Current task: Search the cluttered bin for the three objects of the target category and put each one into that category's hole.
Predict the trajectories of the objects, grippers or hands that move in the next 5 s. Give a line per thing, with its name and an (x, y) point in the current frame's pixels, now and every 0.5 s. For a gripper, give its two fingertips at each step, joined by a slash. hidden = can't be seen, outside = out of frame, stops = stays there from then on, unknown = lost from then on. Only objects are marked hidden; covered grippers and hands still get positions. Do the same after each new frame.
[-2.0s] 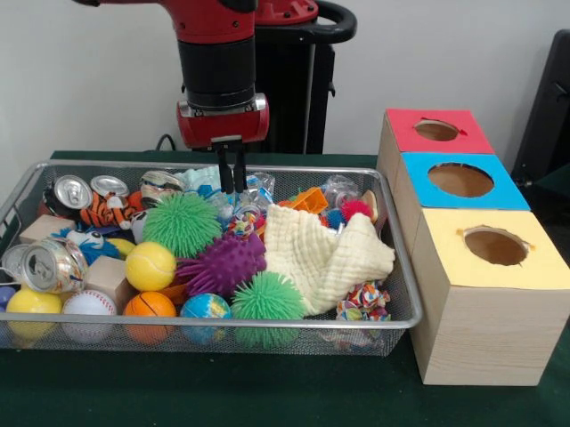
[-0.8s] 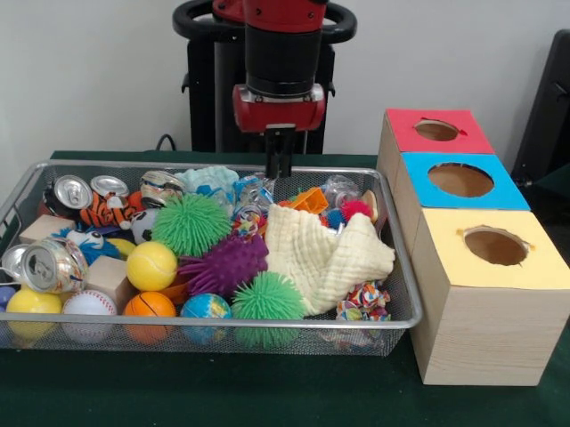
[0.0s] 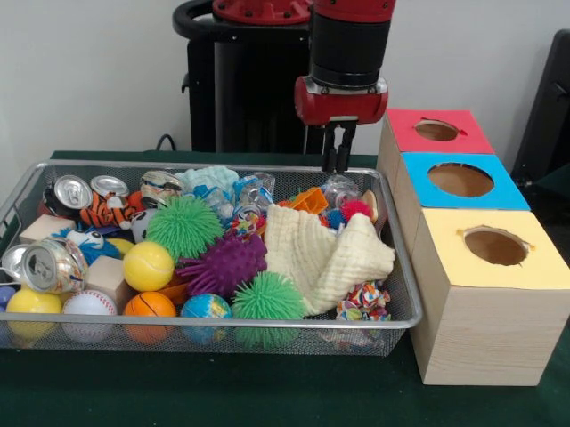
gripper: (332, 169)/(332, 169) (337, 165)/(337, 165) (299, 176)/(299, 176) (201, 178)/(201, 178) (120, 149)/(120, 149) (158, 135)/(158, 135) (182, 135)/(182, 135) (179, 136)/(179, 136) (180, 137)/(180, 137) (168, 141)/(168, 141) (153, 148)/(153, 148)

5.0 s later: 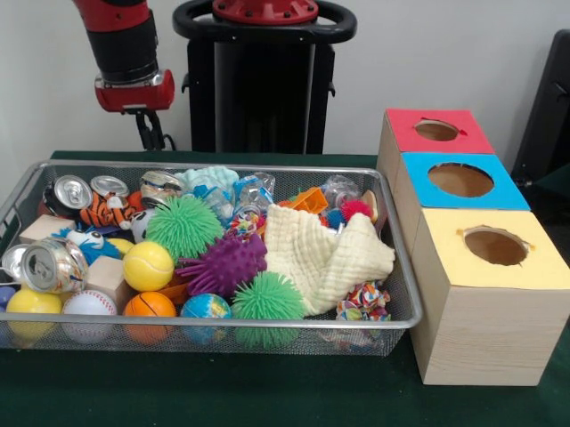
gripper: (154, 148)/(154, 148) (143, 153)/(137, 153) (150, 156)/(123, 157) (161, 152)/(134, 154) (155, 149)/(128, 151) (142, 156)/(115, 157) (147, 183)/(118, 185) (147, 225)/(115, 227) (111, 235)/(80, 235) (44, 230)/(14, 228) (37, 212)/(5, 207)

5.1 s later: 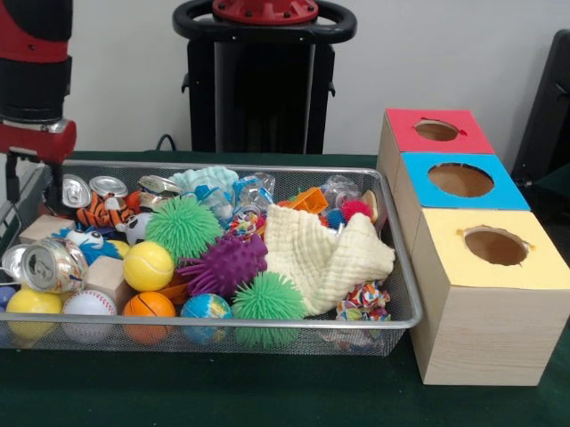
gripper: (47, 206)/(16, 202) (85, 186)/(55, 183) (87, 173)/(59, 169) (95, 173)/(66, 170) (109, 173)/(80, 170) (105, 173)/(76, 171) (88, 171)/(59, 168) (72, 177)/(41, 173) (67, 185)/(35, 180) (69, 184)/(37, 179) (61, 186)/(29, 181)

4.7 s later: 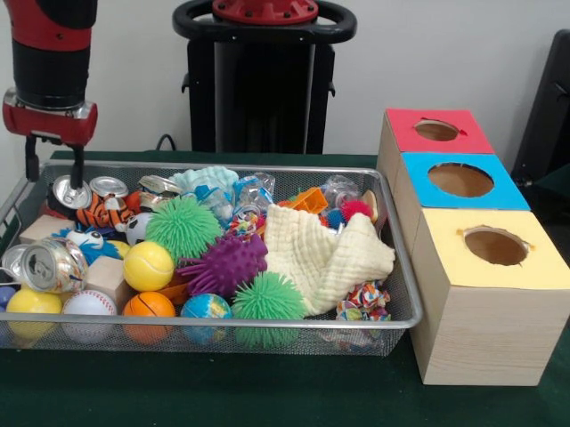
gripper: (67, 185)/(34, 180) (60, 184)/(27, 178) (78, 178)/(47, 172) (120, 166)/(91, 163) (128, 158)/(100, 155) (131, 157)/(103, 154) (164, 163)/(136, 162) (201, 169)/(174, 171) (202, 180)/(175, 183) (201, 186)/(173, 190) (203, 187)/(175, 190)

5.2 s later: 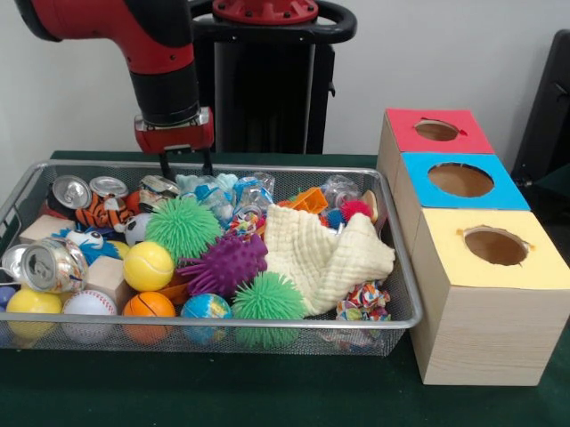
crushed gold and silver can: (159, 194) (158, 195) (157, 197) (156, 200) (155, 203) (151, 203) (143, 204) (134, 209) (127, 226) (115, 235) (113, 236)
orange striped tiger plush: (105, 212) (104, 212) (103, 213) (101, 213) (101, 213) (100, 214) (98, 215) (94, 218) (85, 225) (63, 222) (59, 220)
light blue cloth: (206, 187) (206, 188) (205, 188) (204, 190) (204, 191) (200, 190) (194, 190) (185, 193) stops
gripper: (203, 185)/(176, 189) (205, 183)/(178, 188) (205, 187)/(177, 193) (205, 192)/(178, 199) (208, 195)/(180, 202) (198, 190)/(172, 198) (182, 187)/(155, 196) (165, 195)/(138, 204) (147, 216)/(118, 224) (128, 225)/(98, 232) (126, 226)/(96, 234)

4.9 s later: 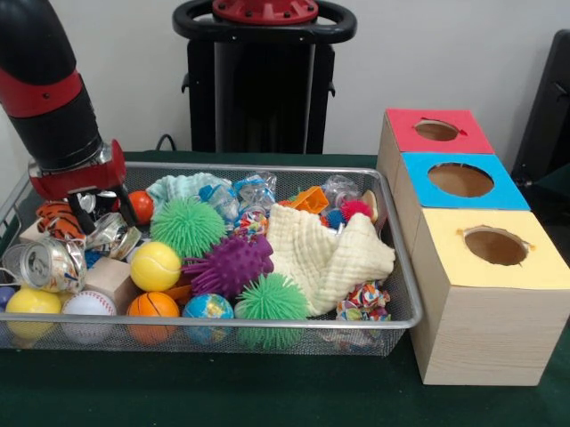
gripper: (126, 226)/(96, 234) (125, 226)/(94, 234) (120, 225)/(88, 232) (120, 228)/(89, 234) (104, 228)/(104, 228) (112, 221)/(111, 222) (132, 214)/(98, 220) (132, 196)/(97, 202) (132, 188)/(97, 193) (136, 190)/(101, 196) (140, 196)/(106, 202)

